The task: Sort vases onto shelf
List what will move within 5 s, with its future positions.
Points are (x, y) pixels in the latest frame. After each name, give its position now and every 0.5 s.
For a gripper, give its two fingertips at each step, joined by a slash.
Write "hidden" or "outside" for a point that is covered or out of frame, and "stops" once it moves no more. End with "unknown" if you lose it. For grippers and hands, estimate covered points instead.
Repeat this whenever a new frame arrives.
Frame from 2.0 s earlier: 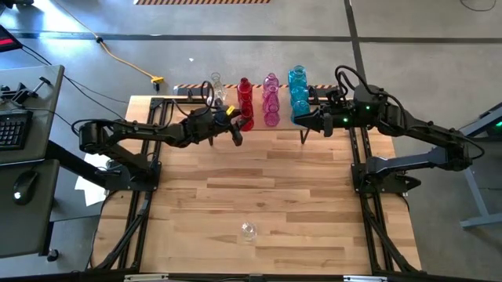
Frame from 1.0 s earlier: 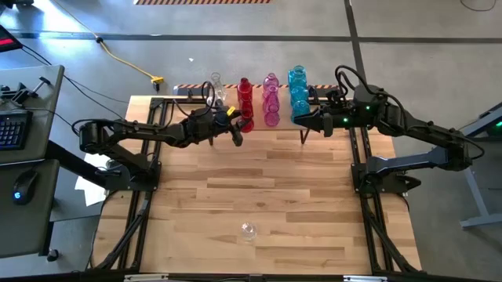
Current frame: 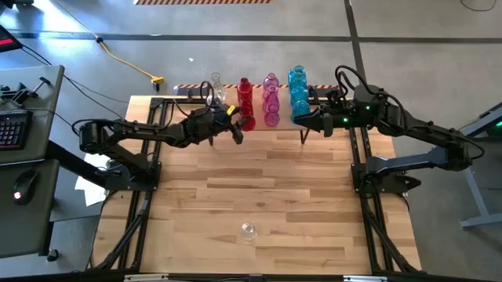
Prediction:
robot's left gripper: (246, 108)/(251, 116) (246, 109)/(252, 117) (247, 109)/(253, 118) (246, 107)/(253, 117) (247, 103)/(255, 114) (247, 99)/(255, 110) (242, 106)/(249, 119) (230, 120)/(234, 135) (219, 135)/(222, 150) (215, 145)/(215, 160) (212, 154)/(212, 168)
robot's right gripper: (294, 120)/(294, 118) (294, 120)/(294, 118) (294, 120)/(294, 118) (294, 120)/(294, 119) (294, 120)/(294, 119) (294, 120)/(294, 119) (294, 120)/(294, 119) (294, 120)/(294, 119) (294, 116)/(294, 115) (279, 135)/(280, 134) (260, 168)/(262, 167)

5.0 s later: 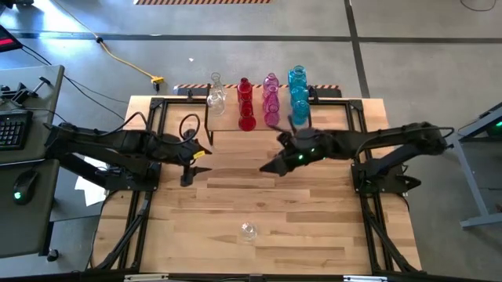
robot's right gripper: (260, 168)/(262, 167) (255, 191)/(258, 190) (252, 208)/(256, 206) (248, 221)/(252, 220) (249, 223)/(253, 222) (250, 223)/(254, 220) (237, 223)/(237, 217) (228, 207)/(227, 201) (222, 215)/(220, 207) (218, 224)/(216, 216) (215, 239)/(213, 232)

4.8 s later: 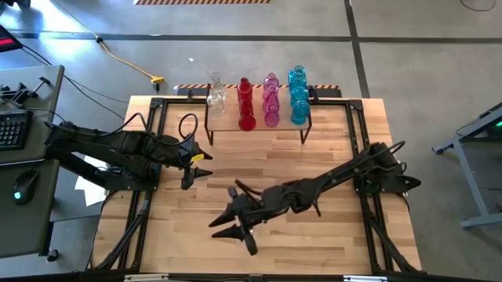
clear glass vase: (249, 231) hidden (249, 231) (249, 231) (249, 231) (249, 231) (249, 231) (248, 230) (248, 230) (245, 221) (242, 209)
robot's left gripper: (213, 159)/(213, 173) (213, 159)/(213, 173) (213, 159)/(213, 173) (213, 159)/(213, 173) (213, 159)/(213, 173) (215, 161)/(216, 175) (216, 163)/(217, 176) (217, 163)/(217, 176) (216, 164)/(217, 177) (218, 163)/(218, 177) (225, 165)/(223, 179)
robot's right gripper: (212, 234)/(210, 226) (225, 242)/(225, 235) (241, 228)/(244, 222) (245, 230)/(248, 225) (249, 230)/(252, 225) (248, 230)/(252, 225) (248, 227)/(252, 223) (249, 222)/(250, 222) (250, 224)/(250, 224) (248, 217)/(248, 217) (245, 204)/(245, 204)

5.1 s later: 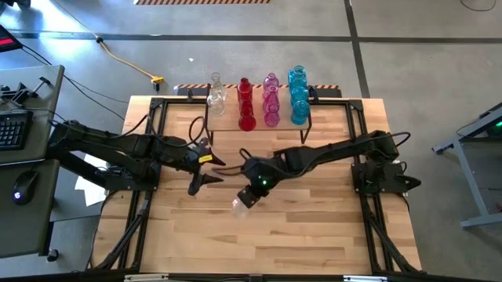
clear glass vase: (241, 206) (238, 190) (237, 182) (235, 180) (234, 179) (234, 180) (234, 180) (234, 180) (231, 180) (227, 178) (216, 159)
robot's left gripper: (226, 166)/(224, 180) (233, 172)/(231, 186) (240, 173)/(239, 187) (244, 170)/(244, 182) (243, 172)/(244, 178) (243, 172)/(243, 178) (243, 172)/(243, 178) (243, 172)/(243, 178) (239, 172)/(239, 178) (237, 170)/(237, 175) (223, 146)/(225, 152)
robot's right gripper: (244, 201)/(244, 201) (243, 182)/(243, 182) (242, 175)/(242, 175) (241, 173)/(241, 173) (239, 173)/(239, 173) (239, 173)/(239, 173) (238, 173)/(240, 172) (237, 173)/(241, 170) (235, 173)/(238, 171) (232, 169)/(235, 168) (230, 163)/(231, 162)

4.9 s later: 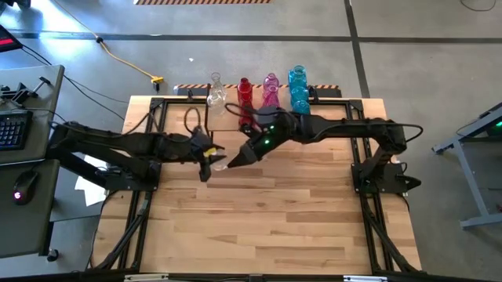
clear glass vase: (219, 161) (207, 148) (204, 144) (203, 142) (209, 134) (216, 129) (216, 126) stops
robot's left gripper: (226, 150)/(227, 156) (212, 135)/(214, 140) (201, 133)/(203, 138) (203, 131)/(206, 136) (209, 123)/(212, 128) (215, 118)/(219, 123) (220, 117)/(223, 121) (217, 112)/(220, 116) stops
robot's right gripper: (229, 166)/(230, 165) (239, 146)/(240, 145) (242, 144)/(242, 142) (241, 140)/(242, 138) stops

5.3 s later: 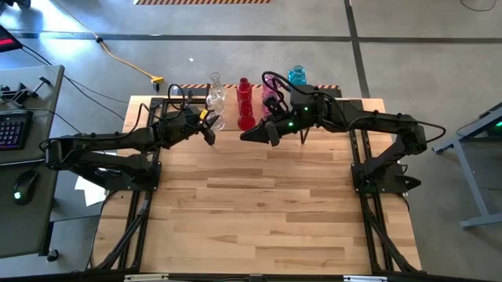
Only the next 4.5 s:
robot's left gripper: (215, 111)/(219, 115) (214, 110)/(218, 114) (216, 111)/(220, 115) (216, 111)/(220, 115) (215, 109)/(221, 114) (215, 104)/(222, 111) (209, 104)/(215, 112) (210, 129)/(213, 138) (214, 129)/(219, 138) (215, 125)/(220, 134)

